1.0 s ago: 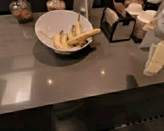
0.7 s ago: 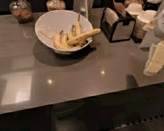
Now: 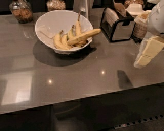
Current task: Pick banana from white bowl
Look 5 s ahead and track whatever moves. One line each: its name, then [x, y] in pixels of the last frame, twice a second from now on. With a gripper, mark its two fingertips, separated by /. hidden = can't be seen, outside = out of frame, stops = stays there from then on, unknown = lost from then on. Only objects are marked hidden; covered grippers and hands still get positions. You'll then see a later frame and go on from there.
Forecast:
robot gripper with cream padded fingers: [137, 66]/[135, 20] [126, 56]/[123, 14] [116, 45]/[112, 7] [107, 38]/[102, 3] [100, 37]/[93, 5] [96, 39]/[89, 7] [93, 41]/[82, 10] [90, 43]/[80, 13] [88, 44]/[79, 16] [86, 44]/[78, 21] [85, 44]/[78, 26]

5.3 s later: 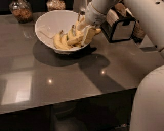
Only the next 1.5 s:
robot gripper with cream padded fingers: [84, 44]/[78, 29] [83, 42]/[79, 31] [82, 39]/[79, 33] [83, 36]/[81, 30]

